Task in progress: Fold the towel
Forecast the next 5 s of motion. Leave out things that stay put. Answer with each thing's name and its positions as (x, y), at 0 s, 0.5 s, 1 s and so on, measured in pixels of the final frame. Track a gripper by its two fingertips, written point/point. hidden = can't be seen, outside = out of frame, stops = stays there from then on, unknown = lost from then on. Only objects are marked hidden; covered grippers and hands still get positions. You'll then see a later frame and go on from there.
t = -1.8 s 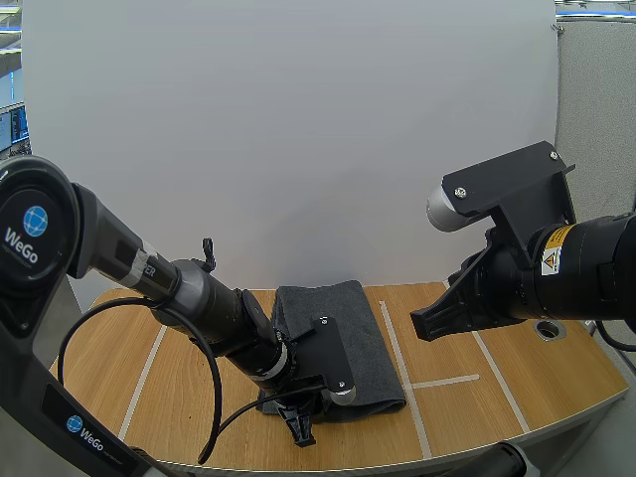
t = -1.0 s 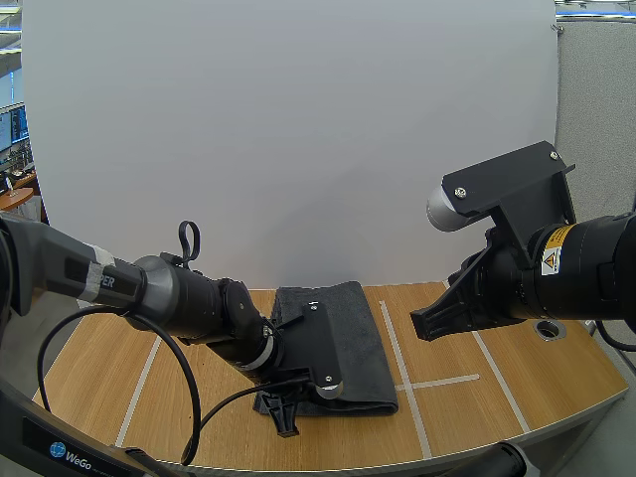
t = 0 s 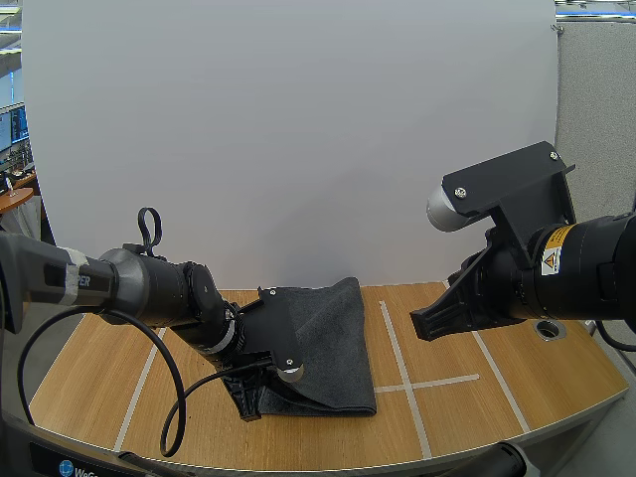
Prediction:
robot's left gripper: (262, 371)/(262, 373) (261, 384)/(264, 400) (264, 298)/(276, 340) (254, 292)/(269, 331) (262, 286)/(278, 312) (274, 287)/(291, 305) (270, 294)/(288, 303) (275, 297)/(293, 305) (277, 299)/(289, 304) (280, 299)/(287, 302) (284, 292)/(285, 292)
robot's right gripper: (454, 287)/(454, 287) (453, 287)/(453, 287) (451, 288)/(451, 288) (443, 294)/(443, 294) (393, 323)/(393, 323) (383, 330)/(383, 330) stops

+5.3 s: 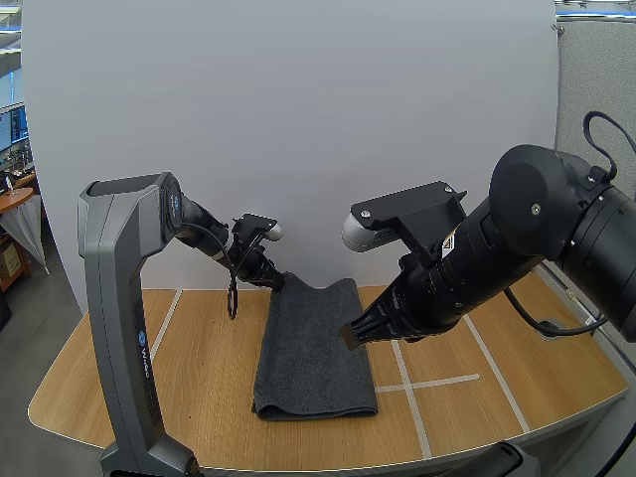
robot's left gripper: (284, 284)/(284, 284) (278, 282)/(289, 287) (286, 267)/(303, 274) (278, 230)/(296, 243) (278, 239)/(299, 260) (250, 211)/(280, 237) (236, 208)/(268, 229) (233, 205)/(265, 226) (230, 198)/(264, 220) stops
robot's right gripper: (383, 330)/(383, 330) (383, 330)/(383, 330) (401, 326)/(401, 326) (410, 324)/(410, 324) (394, 305)/(394, 305) (418, 292)/(418, 292) (422, 295)/(422, 295) (391, 283)/(396, 284) (349, 289)/(368, 293) (345, 284)/(368, 290) (333, 288)/(357, 293)

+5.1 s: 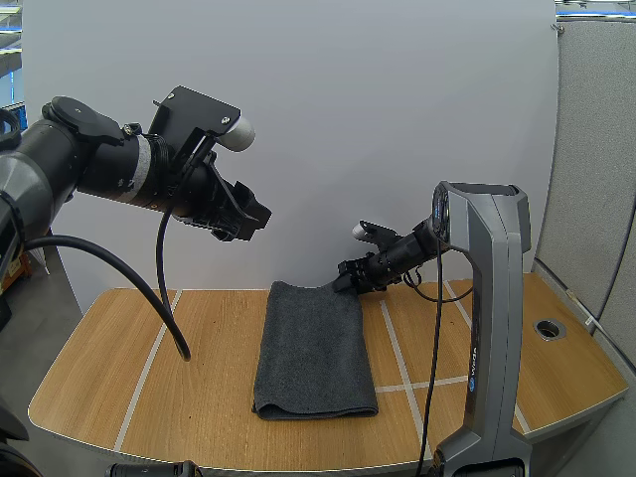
dark gray towel: (315, 353) (323, 360) (331, 368) (338, 374) (339, 378) (339, 382) (340, 386) stops
robot's left gripper: (230, 195)/(264, 218) (230, 195)/(264, 218) (229, 185)/(265, 211) (258, 181)/(293, 212) (289, 175)/(323, 215) (292, 172)/(327, 215) (291, 168)/(326, 212) (281, 158)/(319, 205) (250, 145)/(293, 192) stops
robot's right gripper: (335, 287)/(357, 291) (377, 294)/(378, 294) (410, 309)/(410, 310) (429, 351)/(430, 351) (424, 388)/(425, 388) (424, 388)/(433, 387) (431, 365)/(464, 356) (416, 289)/(441, 270) (375, 307)/(389, 284) (375, 320)/(388, 298) (436, 286)/(439, 283)

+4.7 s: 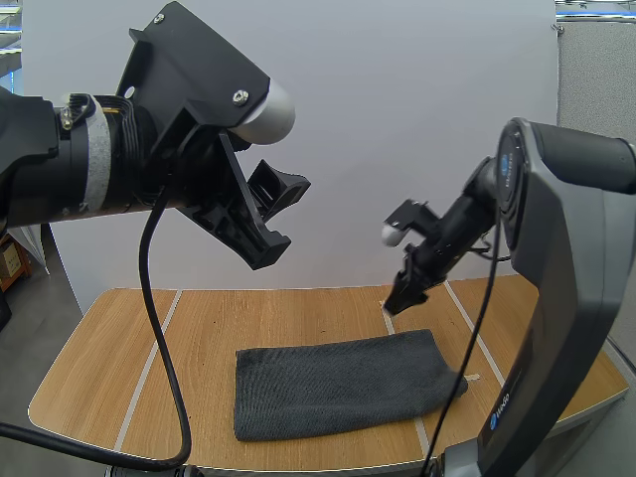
robot's left gripper: (249, 145)/(293, 192) (251, 157)/(294, 204) (247, 191)/(278, 232) (240, 185)/(272, 222) (237, 231)/(262, 255) (222, 263)/(239, 284) (224, 305)/(234, 326) (254, 327)/(260, 347) (306, 322)/(309, 345) (311, 332)/(314, 353) (322, 343)/(324, 363)
robot's right gripper: (399, 304)/(412, 290) (461, 286)/(461, 286) (458, 279)/(458, 279) (439, 278)/(439, 278) (381, 266)/(381, 266) (349, 243)/(349, 243) (346, 238)/(346, 238) (358, 243)/(358, 243) (363, 243)/(363, 243) (357, 238)/(357, 238) (356, 237)/(356, 237)

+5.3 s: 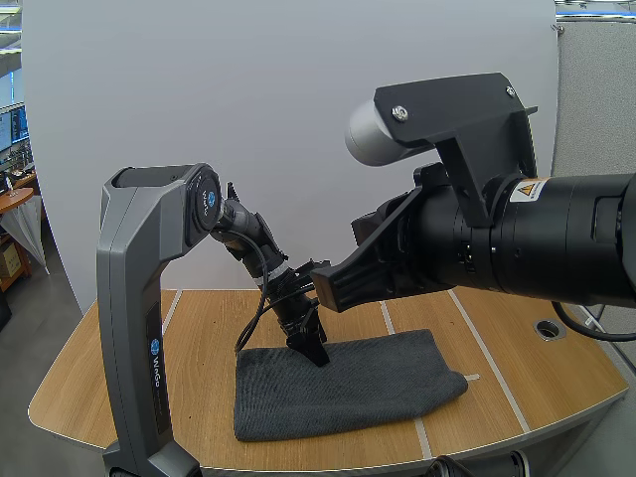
dark gray towel: (344, 386) (344, 386) (344, 388) (331, 368) (317, 352) (314, 345) stops
robot's left gripper: (322, 343)/(324, 363) (321, 350)/(323, 368) (322, 361)/(323, 367) (316, 340)/(315, 342) (309, 325)/(309, 326) (306, 317)/(306, 318) (309, 295)/(315, 315) (306, 234)/(316, 257) (302, 188)/(315, 214) (293, 132)/(308, 166) (278, 56)/(298, 103)
robot's right gripper: (355, 236)/(355, 236) (354, 236)/(354, 236) (354, 236)/(354, 236) (354, 236)/(354, 236) (354, 236)/(354, 236) (354, 236)/(354, 236) (354, 236)/(354, 236) (352, 238)/(352, 238) (363, 242)/(363, 242) (438, 261)/(438, 261) (434, 280)/(434, 280)

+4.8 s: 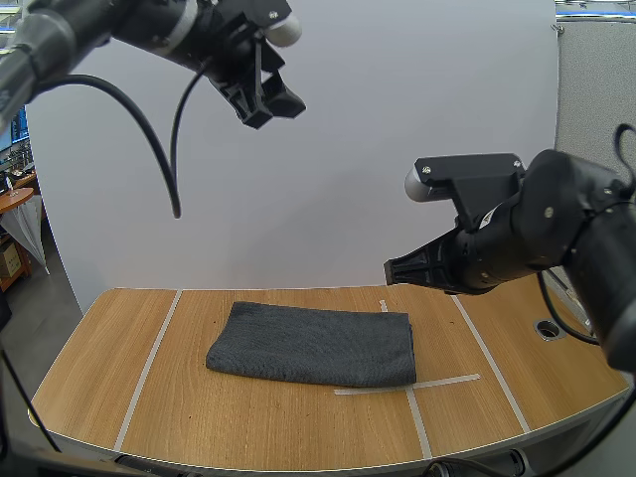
robot's left gripper: (284, 81)/(302, 123) (268, 18)/(291, 73) outside/(283, 44) outside/(287, 42) (190, 26)/(241, 57) (147, 34)/(199, 62) (138, 35)/(191, 63) (124, 38)/(178, 64) stops
robot's right gripper: (439, 269)/(439, 269) (430, 287)/(430, 287) (443, 307)/(443, 307) (446, 326)/(446, 326) (440, 337)/(441, 337) (400, 341)/(431, 350) (401, 335)/(428, 348) (387, 331)/(410, 346) (378, 332)/(401, 346) (388, 340)/(389, 341) (389, 333)/(390, 334)

